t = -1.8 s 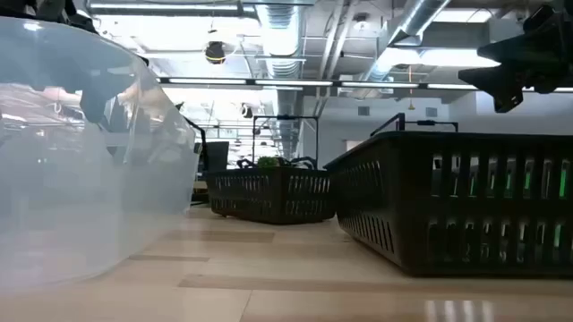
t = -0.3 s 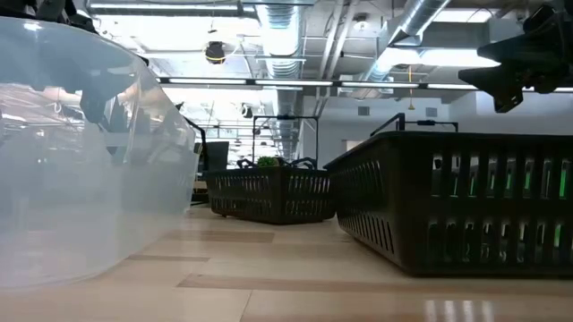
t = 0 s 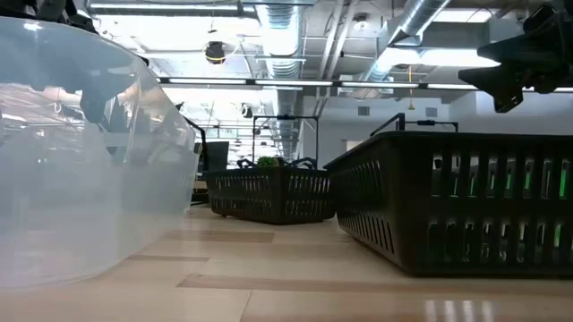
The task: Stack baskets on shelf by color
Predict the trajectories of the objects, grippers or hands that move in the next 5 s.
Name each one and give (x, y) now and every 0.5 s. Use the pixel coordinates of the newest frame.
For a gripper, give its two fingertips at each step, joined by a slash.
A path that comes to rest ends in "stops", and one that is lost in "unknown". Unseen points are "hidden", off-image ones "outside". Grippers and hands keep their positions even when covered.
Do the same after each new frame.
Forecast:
robot's left gripper: (152, 83)/(149, 66) (152, 84)/(150, 68) (153, 77)/(153, 58) (147, 24)/(140, 0) (169, 21)/outside (180, 4)/outside outside outside (197, 14)/outside (191, 33)/outside (191, 33)/outside
robot's right gripper: (475, 59)/(457, 80) (475, 59)/(457, 80) (475, 59)/(457, 80) (475, 58)/(457, 80) outside/(459, 37) outside/(464, 20) outside (459, 7)/(464, 34) (496, 83)/(518, 96) (516, 105)/(539, 111) (505, 118)/(526, 125)

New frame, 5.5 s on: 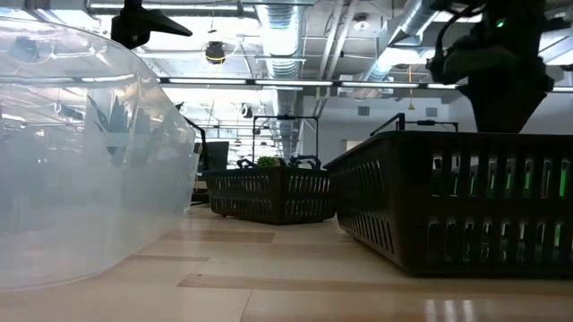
green plastic basket: (512, 199) (512, 199) (513, 198) (516, 179) (512, 131) (501, 84) (418, 58) (347, 50) (329, 113) (335, 159) (335, 164)
robot's right gripper: (487, 150)/(503, 149) (496, 188)/(516, 188) (518, 198)/(524, 197) (521, 172)/(522, 172) (509, 123)/(510, 123) (481, 72)/(482, 72) (401, 10)/(401, 11) (339, 49)/(340, 49) (320, 117)/(321, 117) (325, 158)/(327, 159) (313, 156)/(328, 157)

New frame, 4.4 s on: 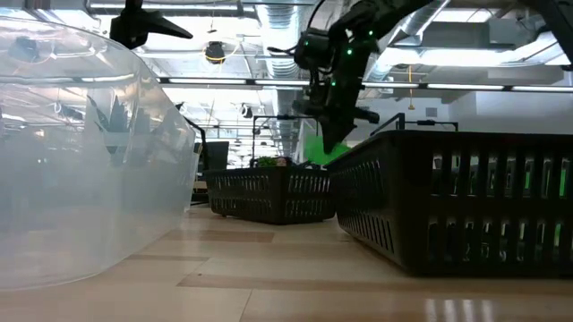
green plastic basket: (335, 158) (335, 163) (335, 168) (336, 174) (335, 174) (335, 175) (334, 175) (338, 175) (348, 177) (353, 177) (353, 176)
robot's right gripper: (324, 155)/(326, 155) (317, 159)/(329, 160) (322, 127)/(333, 127) (353, 129)/(348, 133) (363, 140)/(355, 142) (367, 156)/(360, 155) (361, 154)/(353, 152) (360, 166)/(354, 165) (359, 164)/(359, 164) (353, 162)/(353, 161) (353, 162)/(351, 160)

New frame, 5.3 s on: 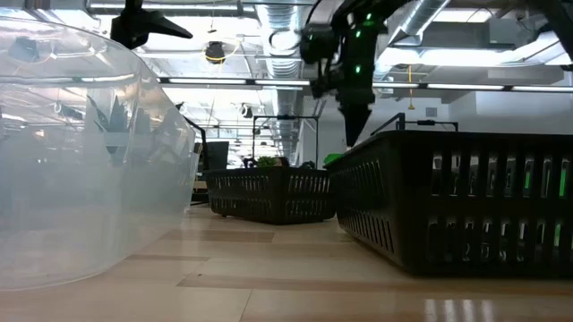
green plastic basket: (555, 211) (555, 211) (555, 211) (555, 211) (554, 211) (548, 184) (536, 116) (435, 23) (369, 53) (354, 85) (353, 118)
robot's left gripper: (192, 36)/(204, 1) (193, 36)/(204, 1) (193, 36)/(203, 1) (193, 36)/(203, 1) (193, 36)/(203, 1) (193, 36)/(203, 2) (193, 37)/(203, 3) (193, 38)/(204, 5) (193, 39)/(205, 7) (191, 43)/(203, 12) (189, 45)/(202, 15)
robot's right gripper: (351, 145)/(351, 144) (427, 65)/(442, 71) (532, 75)/outside (550, 152)/outside (533, 176)/(562, 172) (544, 174)/(545, 173) (547, 88)/(547, 88) outside (368, 20)/(368, 20) (356, 77)/(356, 77) (353, 96)/(354, 96)

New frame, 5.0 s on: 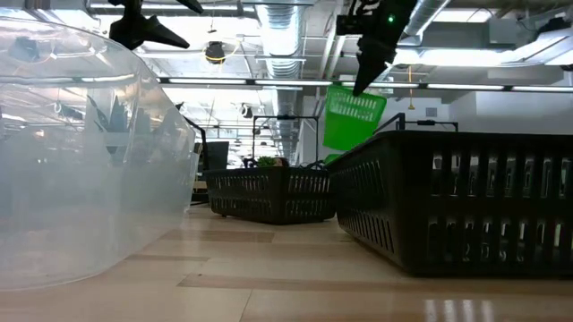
green plastic basket: (353, 118) (354, 122) (356, 126) (357, 126) (357, 140) (353, 148) stops
robot's right gripper: (353, 96)/(354, 96) (351, 98)/(351, 97) (353, 99)/(353, 99) (357, 107)/(357, 106) (356, 121)/(356, 120) (352, 127)/(351, 126) (354, 130)/(353, 127) (354, 126)/(352, 121) (354, 131)/(352, 127) stops

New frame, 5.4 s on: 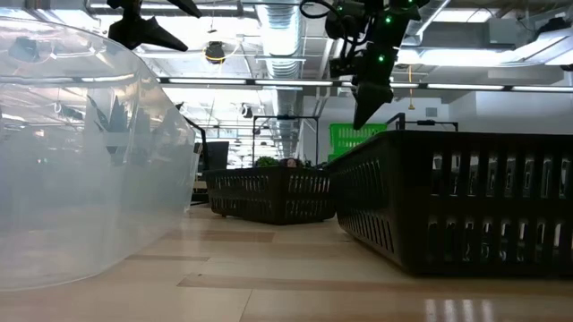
green plastic basket: (357, 148) (357, 148) (357, 150) (357, 150) (357, 150) (359, 157) (356, 164) (355, 174) stops
robot's right gripper: (355, 130)/(355, 129) (352, 132)/(352, 130) (356, 134)/(356, 133) (354, 131)/(354, 131) (353, 131)/(353, 131) (357, 142)/(357, 140) (350, 137)/(351, 133) (340, 125)/(342, 125) (353, 146)/(354, 144) (355, 163)/(354, 161) (356, 161)/(356, 160)

